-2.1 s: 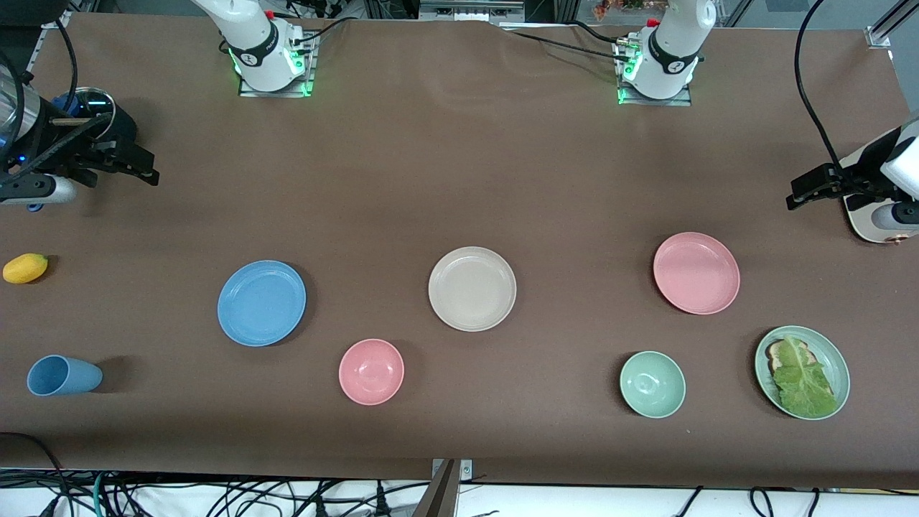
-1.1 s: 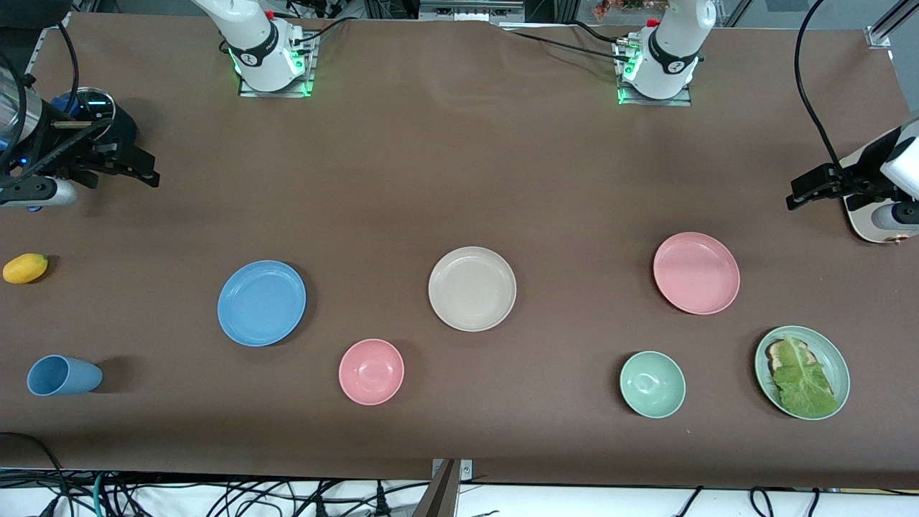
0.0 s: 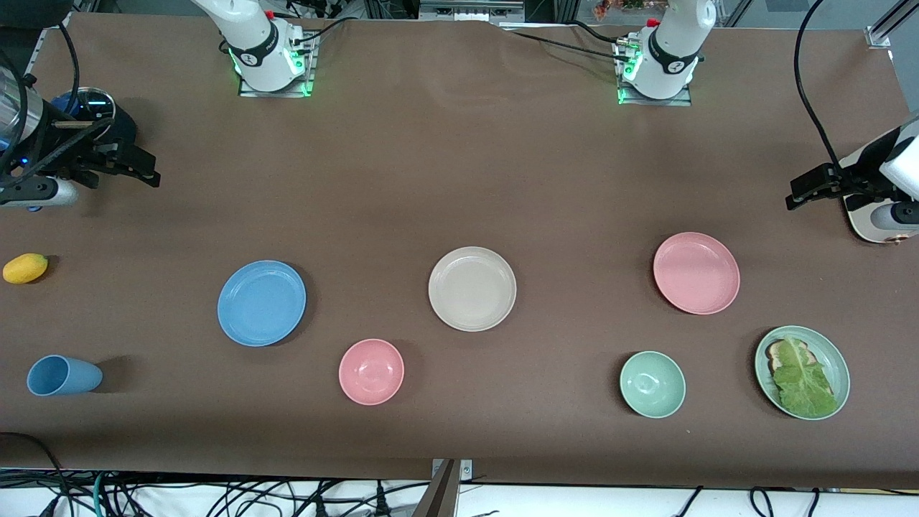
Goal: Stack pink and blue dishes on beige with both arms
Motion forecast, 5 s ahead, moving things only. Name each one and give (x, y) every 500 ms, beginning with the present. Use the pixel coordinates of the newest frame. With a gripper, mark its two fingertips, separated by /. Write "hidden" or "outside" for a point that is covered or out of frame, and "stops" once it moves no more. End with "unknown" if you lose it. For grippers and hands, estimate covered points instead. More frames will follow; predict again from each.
robot's left gripper: (790, 203)/(845, 204) (790, 203)/(845, 204) (789, 203)/(845, 204) (789, 203)/(845, 204) (789, 203)/(845, 204) (789, 203)/(845, 205) (778, 213)/(831, 214) (760, 239)/(804, 237) (753, 266)/(794, 264) (721, 277)/(759, 275) (720, 270)/(752, 266)

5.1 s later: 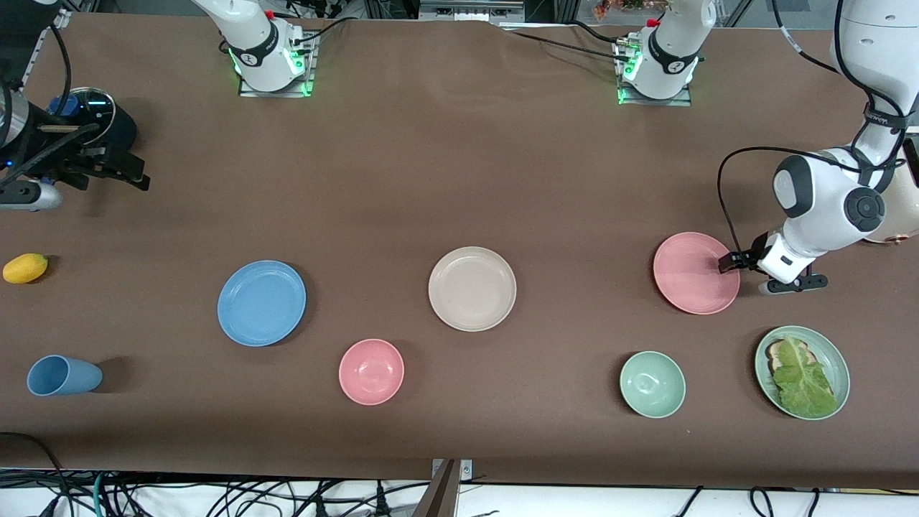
pink plate: (696, 273) (695, 273) (676, 274) (625, 262) (534, 253) (498, 274) (488, 280) (480, 284) (472, 287) stops
blue plate: (261, 303) (261, 303) (261, 303) (261, 303) (261, 303) (261, 303) (262, 304) (263, 306) (270, 307) (320, 300) (370, 294)
robot's left gripper: (721, 270)/(751, 266) (730, 269)/(733, 268) (727, 268)/(729, 268) (676, 253)/(678, 253) (579, 246)/(581, 246) (536, 266)/(538, 266) (522, 274)/(526, 273) (523, 284)/(556, 277) (569, 295)/(609, 288) (632, 298)/(674, 294) (677, 298)/(720, 292)
robot's right gripper: (90, 184)/(145, 185) (75, 192)/(130, 195) (88, 221)/(140, 223) (128, 257)/(174, 258) (183, 291)/(222, 291) (199, 304)/(237, 303) (204, 309)/(238, 309) (217, 311)/(232, 310) (218, 310)/(221, 310) (220, 314)/(222, 313) (311, 298)/(313, 298)

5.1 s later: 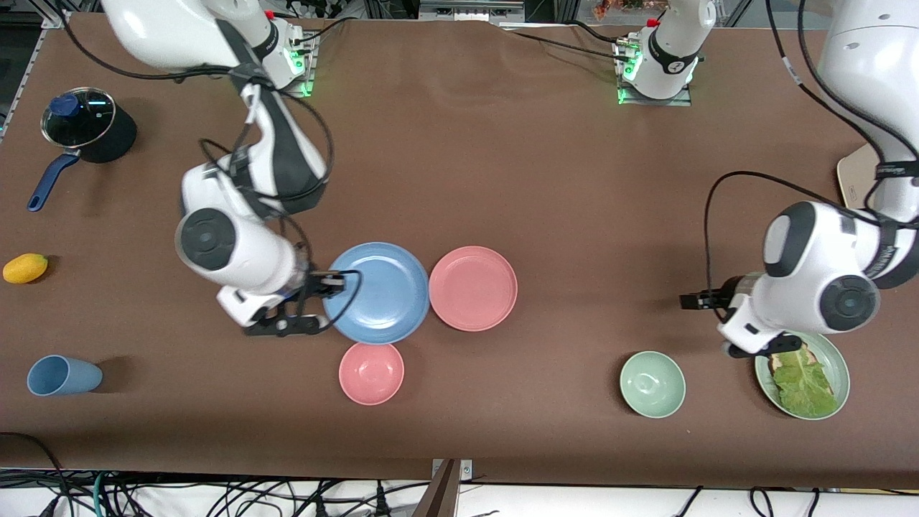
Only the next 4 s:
blue plate: (376, 293) (411, 288) (445, 283) (474, 280) stops
robot's left gripper: (685, 298)/(727, 292) (738, 286)/(782, 284) (752, 244)/(803, 247) (772, 192)/(830, 195) (777, 184)/(835, 187) (778, 184)/(836, 187) (784, 186)/(844, 189) (783, 193)/(842, 197) (778, 197)/(837, 201)
robot's right gripper: (324, 294)/(326, 294) (419, 266)/(421, 267) (428, 271)/(430, 272) (429, 271)/(436, 272) (420, 277)/(442, 281) (323, 293)/(366, 301) (230, 268)/(277, 276) (180, 205)/(233, 209) (113, 200)/(169, 205)

